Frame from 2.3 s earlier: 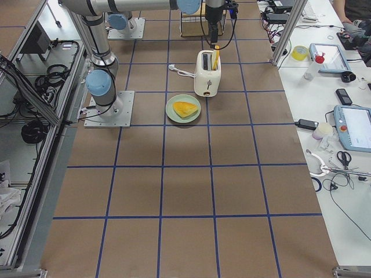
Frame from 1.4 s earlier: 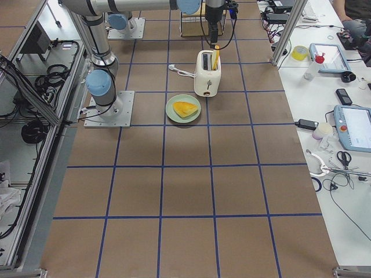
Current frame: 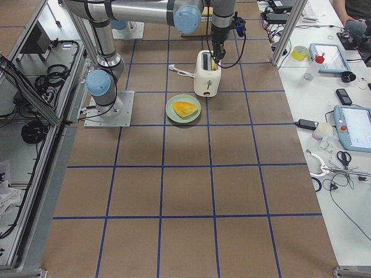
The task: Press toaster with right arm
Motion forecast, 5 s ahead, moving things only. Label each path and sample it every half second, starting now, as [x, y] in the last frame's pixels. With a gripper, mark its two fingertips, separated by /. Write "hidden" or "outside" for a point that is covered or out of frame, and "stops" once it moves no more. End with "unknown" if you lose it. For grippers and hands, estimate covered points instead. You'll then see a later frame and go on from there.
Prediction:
robot's right gripper: [215, 55]/[218, 64] [213, 71]/[213, 71] [212, 77]/[212, 77] [217, 78]/[217, 78] [213, 80]/[213, 80] [214, 77]/[214, 77] [211, 79]/[211, 79] [211, 80]/[211, 80] [210, 82]/[210, 82] [209, 83]/[209, 83] [209, 87]/[209, 87]

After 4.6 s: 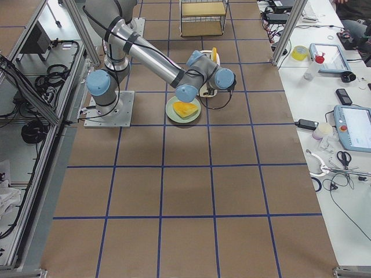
robot's right gripper: [209, 83]/[209, 84] [209, 87]/[209, 87] [208, 91]/[208, 91] [208, 91]/[208, 91] [208, 88]/[208, 89] [210, 81]/[210, 88] [210, 64]/[208, 79] [211, 47]/[208, 61] [211, 38]/[209, 50] [208, 34]/[210, 46] [210, 36]/[213, 47]

